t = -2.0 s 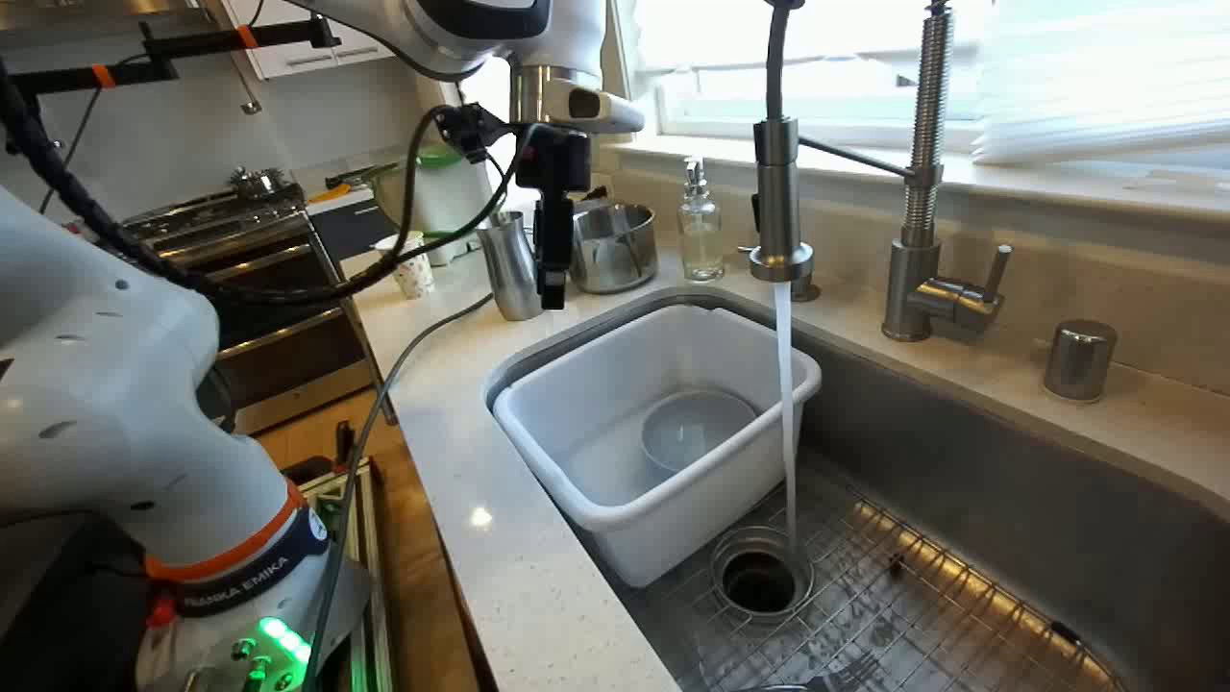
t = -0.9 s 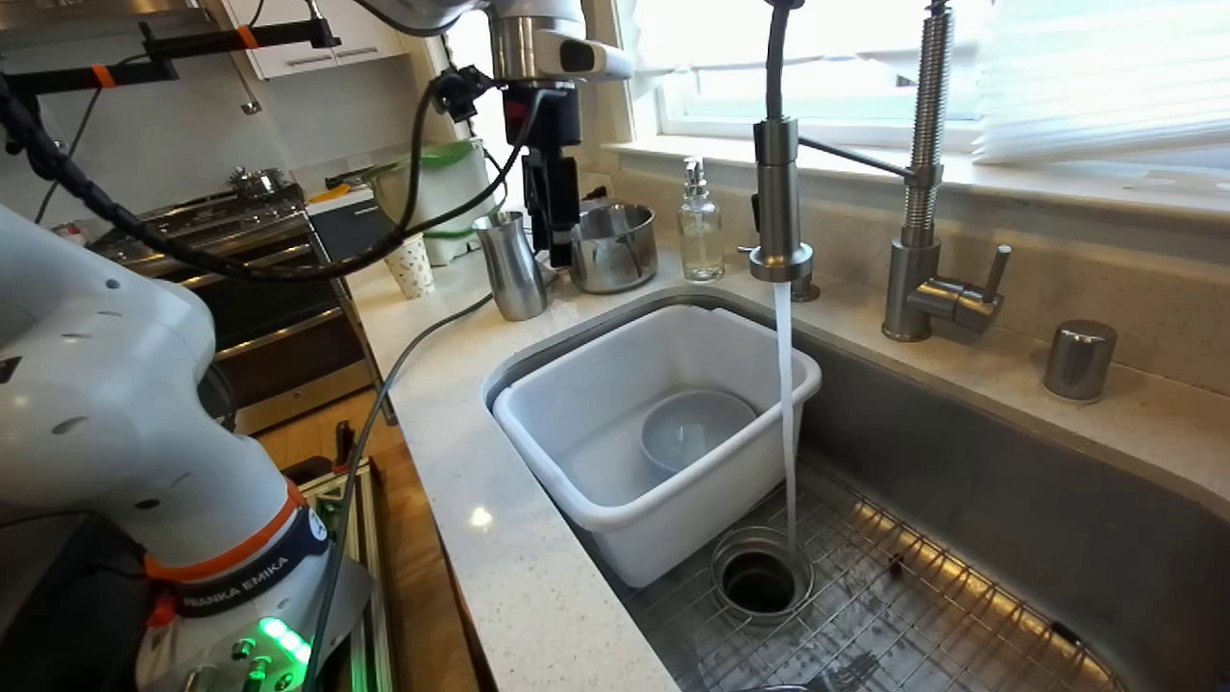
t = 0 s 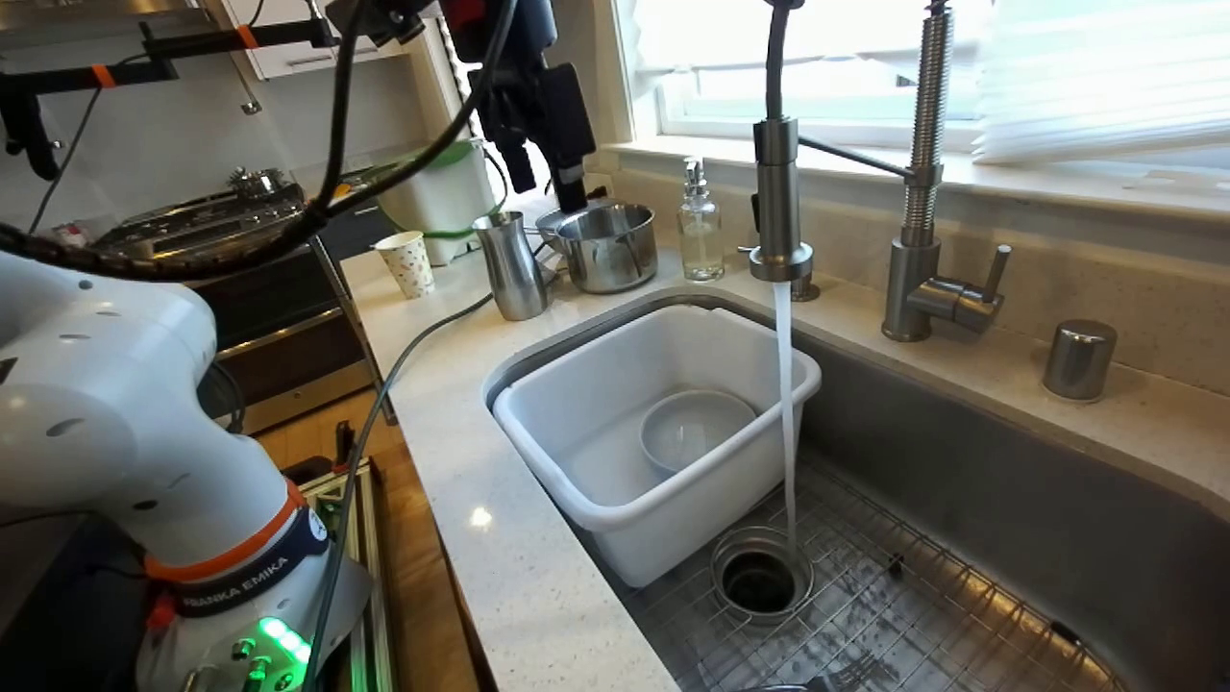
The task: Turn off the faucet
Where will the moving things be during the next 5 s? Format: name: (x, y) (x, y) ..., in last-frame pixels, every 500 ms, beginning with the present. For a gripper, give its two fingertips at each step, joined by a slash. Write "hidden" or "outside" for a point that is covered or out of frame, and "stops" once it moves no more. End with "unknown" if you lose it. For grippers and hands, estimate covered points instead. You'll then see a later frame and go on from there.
gripper: (575, 211)/(528, 193) (584, 208)/(535, 191) (603, 204)/(541, 191) (710, 199)/(613, 187) (869, 164)/(729, 148) (974, 182)/(843, 150) (1009, 210)/(890, 178) (1013, 201)/(894, 169) (1008, 209)/(899, 163) (995, 236)/(900, 186) (1004, 249)/(914, 201)

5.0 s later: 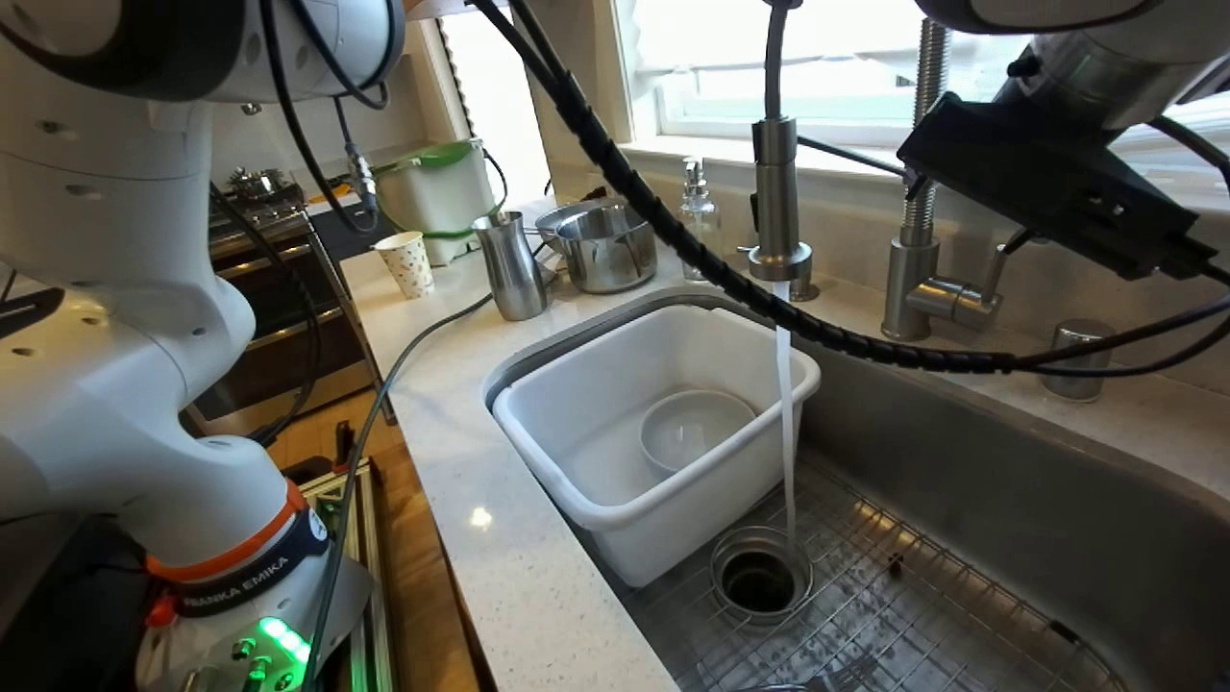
gripper: (1004, 249)/(914, 201) (1002, 257)/(915, 210) (974, 253)/(893, 204) (970, 248)/(890, 199) (1028, 230)/(932, 184) (1016, 257)/(925, 214) (999, 269)/(912, 226) (996, 264)/(910, 223) (982, 258)/(898, 218) (982, 258)/(896, 219) (1015, 250)/(908, 211)

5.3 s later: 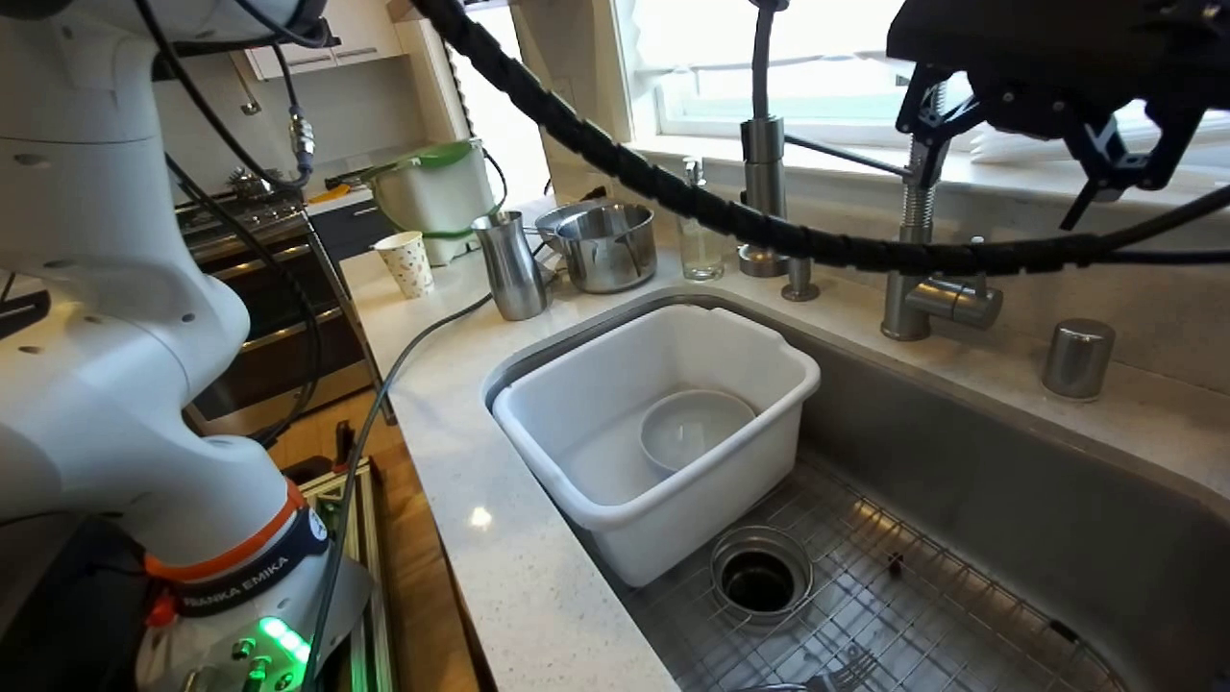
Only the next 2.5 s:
gripper: (1063, 225)/(932, 189) (1115, 154)/(938, 133) (1059, 99)/(875, 87) (935, 104)/(782, 81) (867, 118)/(731, 88) (863, 118)/(727, 88)

